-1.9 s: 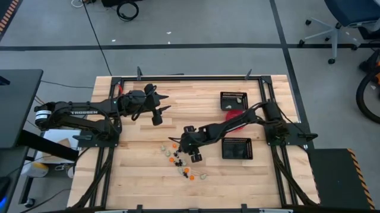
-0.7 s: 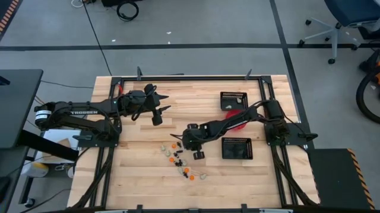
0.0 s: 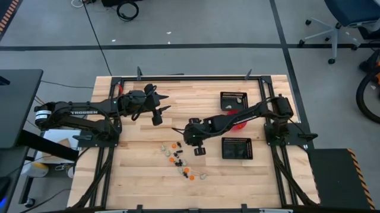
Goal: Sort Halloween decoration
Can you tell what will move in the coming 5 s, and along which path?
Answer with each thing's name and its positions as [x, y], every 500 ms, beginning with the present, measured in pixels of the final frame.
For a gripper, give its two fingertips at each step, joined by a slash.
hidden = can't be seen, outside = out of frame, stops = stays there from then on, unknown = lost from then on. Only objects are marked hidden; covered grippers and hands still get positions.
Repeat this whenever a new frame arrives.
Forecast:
robot's right gripper: [189, 142]/[189, 139] [193, 137]/[192, 133] [198, 132]/[198, 128] [205, 128]/[205, 124] [221, 121]/[222, 117] [230, 118]/[230, 115] [232, 118]/[233, 114] [232, 117]/[233, 114] [235, 119]/[236, 115] stops

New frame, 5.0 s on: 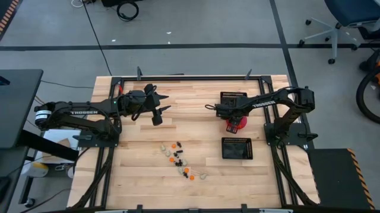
robot's left gripper: [168, 99]/[170, 105] [168, 99]/[170, 105] [168, 99]/[170, 105] [168, 98]/[170, 105] [168, 98]/[170, 105] [168, 98]/[170, 105] [168, 98]/[170, 105] [171, 106]/[172, 113] [171, 125]/[171, 132] [171, 134]/[171, 142] [176, 139]/[176, 146]
robot's right gripper: [234, 121]/[235, 118] [234, 121]/[235, 118] [234, 123]/[235, 117] [233, 121]/[235, 116] [224, 120]/[226, 114] [210, 129]/[211, 123] [198, 138]/[198, 132] [196, 143]/[196, 137] [194, 162]/[193, 155] [201, 181]/[198, 174] [204, 184]/[201, 176]

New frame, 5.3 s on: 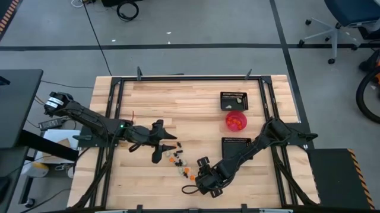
robot's right gripper: [205, 182]/[202, 174] [204, 179]/[203, 175] [205, 176]/[204, 172] [208, 164]/[208, 161] [212, 157]/[211, 153] [215, 145]/[214, 141] [217, 132]/[216, 128] [218, 120]/[218, 116] [221, 107]/[221, 103] [223, 97]/[224, 93] [227, 94]/[228, 90]

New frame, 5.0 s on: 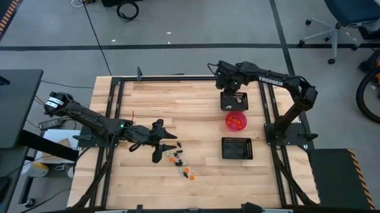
robot's right gripper: [227, 94]/[228, 90] [229, 99]/[230, 96] [232, 102]/[233, 99] [230, 103]/[232, 98] [225, 102]/[227, 97] [213, 110]/[214, 104] [202, 123]/[202, 116] [197, 139]/[197, 132] [189, 157]/[188, 150] [185, 166]/[184, 160] [184, 168]/[182, 161]

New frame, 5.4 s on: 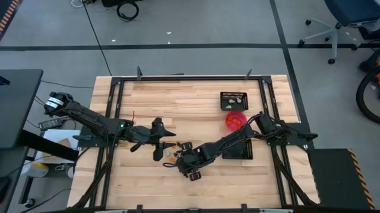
robot's right gripper: [185, 166]/[183, 159] [186, 165]/[184, 160] [187, 164]/[186, 160] [190, 162]/[189, 159] [193, 161]/[191, 157] [198, 154]/[197, 150] [204, 148]/[204, 144] [211, 137]/[210, 133] [219, 125]/[219, 121] [225, 108]/[226, 104] [225, 99]/[227, 96]

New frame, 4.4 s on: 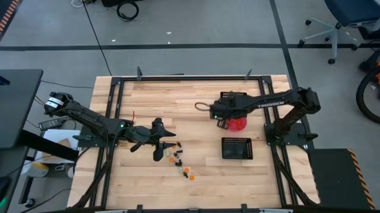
robot's right gripper: [224, 111]/[225, 107] [225, 100]/[227, 97] [228, 101]/[231, 99] [229, 103]/[231, 101] [225, 103]/[229, 99] [209, 115]/[211, 108] [196, 154]/[196, 147] [191, 181]/[189, 173] [191, 182]/[189, 174] stops

